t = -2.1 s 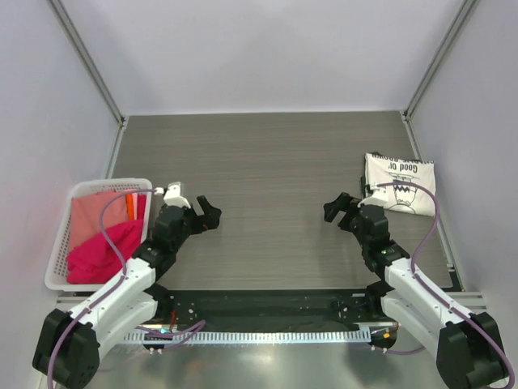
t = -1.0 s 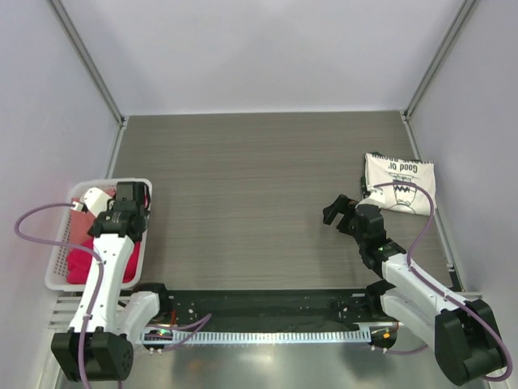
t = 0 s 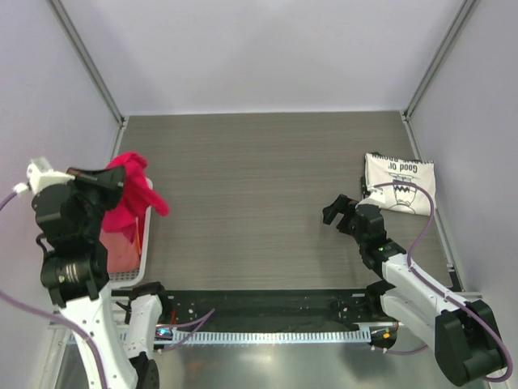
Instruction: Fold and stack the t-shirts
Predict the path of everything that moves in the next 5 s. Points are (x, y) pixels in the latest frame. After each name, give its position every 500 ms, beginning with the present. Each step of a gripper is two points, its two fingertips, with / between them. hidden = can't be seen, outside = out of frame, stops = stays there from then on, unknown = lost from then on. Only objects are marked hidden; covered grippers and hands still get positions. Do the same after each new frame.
crimson t-shirt: (129, 197) (197, 181) (245, 200) (256, 202) (256, 203) (257, 207) (261, 220) (261, 220) (260, 218) (257, 183) (263, 130)
robot's left gripper: (123, 165)/(123, 165) (232, 142)/(233, 142) (225, 155)/(241, 135) (218, 206)/(245, 200) (220, 207)/(247, 205) (236, 200)/(263, 201) (269, 204)/(295, 213) (279, 202)/(292, 206) (282, 203)/(282, 203) (238, 151)/(238, 151) (186, 90)/(186, 90)
robot's right gripper: (325, 209)/(348, 217) (325, 209)/(348, 217) (325, 209)/(348, 217) (308, 214)/(319, 216) (284, 218)/(295, 217) (278, 232)/(278, 232) (288, 250)/(288, 250) (290, 245)/(291, 245) (295, 242)/(295, 242) (301, 181)/(302, 181) (310, 84)/(310, 84)

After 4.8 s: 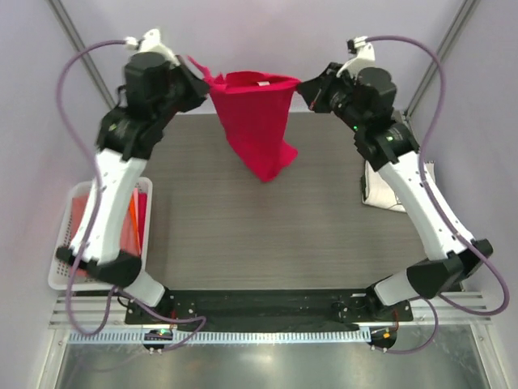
crimson t-shirt: (256, 119) (291, 154) (381, 194) (311, 187) (309, 184) (310, 183) (291, 156) (265, 162) (296, 192) (302, 204) (302, 204)
robot's left gripper: (207, 84)/(207, 84) (221, 96)/(221, 96) (264, 173)/(288, 173) (263, 176)/(282, 178) (276, 175)/(287, 176) (288, 163)/(288, 163) (234, 135)/(235, 135) (198, 134)/(198, 134) (250, 119)/(251, 119) (235, 159)/(260, 159) (213, 198)/(235, 196)
robot's right gripper: (301, 86)/(301, 86) (374, 84)/(375, 84) (327, 81)/(328, 81) (313, 86)/(314, 86) (313, 87)/(313, 87) (316, 87)/(316, 87) (335, 85)/(335, 85) (358, 101)/(358, 101) (352, 123)/(352, 123) (350, 151)/(361, 158) (309, 178)/(318, 181)

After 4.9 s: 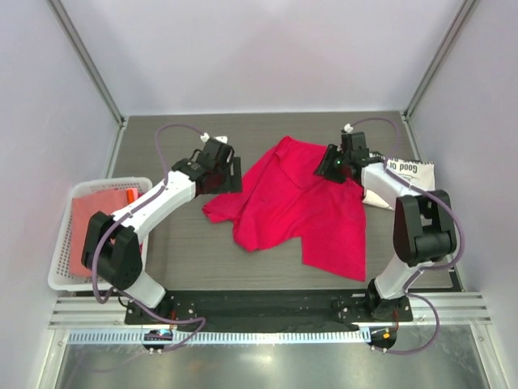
crimson t-shirt: (302, 204) (302, 204) (302, 204) (302, 204) (302, 204) (302, 204) (302, 204) (301, 204) (288, 187) (290, 150) (297, 222)
robot's left gripper: (216, 189)/(239, 188) (211, 199)/(232, 197) (211, 200)/(232, 197) (209, 202)/(229, 200) (215, 206)/(233, 207) (225, 209)/(240, 211) (230, 213)/(236, 214) (229, 202)/(229, 202) (192, 131)/(192, 131) (120, 101)/(120, 101) (71, 122)/(71, 122)
robot's right gripper: (314, 173)/(323, 177) (302, 180)/(310, 184) (296, 184)/(305, 188) (304, 181)/(304, 181) (308, 177)/(308, 177) (308, 177)/(308, 177) (308, 177)/(308, 177) (313, 172)/(313, 172) (345, 98)/(345, 98) (427, 69)/(427, 69) outside

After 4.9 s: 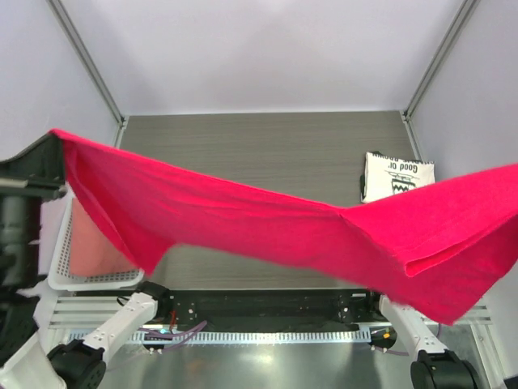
crimson t-shirt: (299, 229) (283, 177) (291, 64) (269, 137) (269, 186) (270, 201) (270, 202) (270, 200) (270, 198) stops
robot's left gripper: (62, 125)/(62, 125) (170, 93)/(170, 93) (137, 39)/(137, 39) (177, 154)/(177, 154) (169, 202)/(169, 202) (166, 224)/(166, 223) (165, 231)/(165, 231) (163, 237)/(163, 237) (164, 234)/(164, 234) (170, 225)/(170, 224) (171, 223)/(172, 222)
robot's right gripper: outside (380, 67)/(380, 67) outside (360, 148)/(360, 148) (367, 200)/(367, 200) (365, 220)/(365, 220) (361, 213)/(361, 213) (358, 189)/(358, 189) (353, 174)/(353, 174) (351, 166)/(351, 166) (348, 161)/(348, 161)

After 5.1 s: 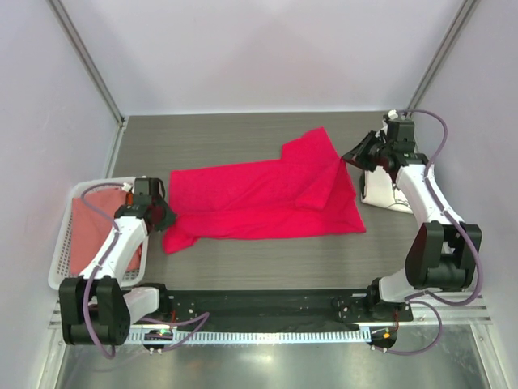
robot's left gripper: (172, 222)/(174, 221) (161, 211)/(179, 198) (174, 234)/(186, 219) (177, 236)/(189, 220) (186, 242)/(200, 230) (184, 254)/(188, 242) (182, 243)/(182, 243) (174, 232)/(174, 231) (173, 251)/(182, 237) (182, 251)/(186, 244) (182, 256)/(188, 245)
robot's right gripper: (343, 158)/(344, 158) (339, 179)/(354, 190) (347, 228)/(357, 240) (354, 228)/(354, 228) (358, 219)/(358, 220) (358, 218)/(358, 218) (360, 215)/(360, 216) (369, 208)/(369, 208) (369, 218)/(369, 218) stops

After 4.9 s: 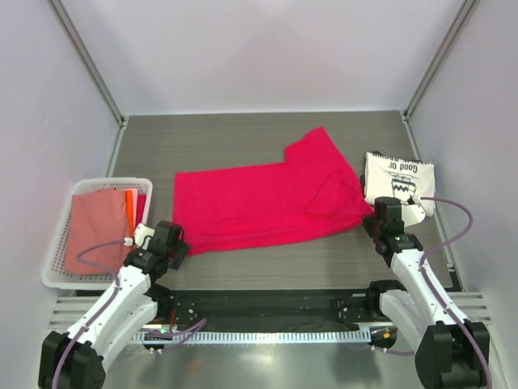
crimson t-shirt: (274, 199) (274, 199) (274, 198) (273, 195) (272, 198) (275, 208) (276, 219) stops
robot's left gripper: (182, 256)/(187, 247) (187, 247)/(187, 247) (184, 236)/(184, 236) (180, 218)/(180, 218) (174, 226)/(174, 226) (178, 240)/(178, 240) (170, 245)/(181, 228) (171, 204)/(188, 191) (184, 184)/(200, 174) (180, 180)/(197, 170) (174, 183)/(191, 175)
robot's right gripper: (368, 219)/(368, 219) (367, 219)/(367, 219) (368, 216)/(368, 216) (365, 197)/(365, 197) (370, 204)/(370, 204) (370, 238)/(370, 239) (369, 227)/(380, 246) (354, 177)/(369, 187) (332, 154)/(345, 159) (321, 142)/(333, 146) (324, 145)/(324, 145)

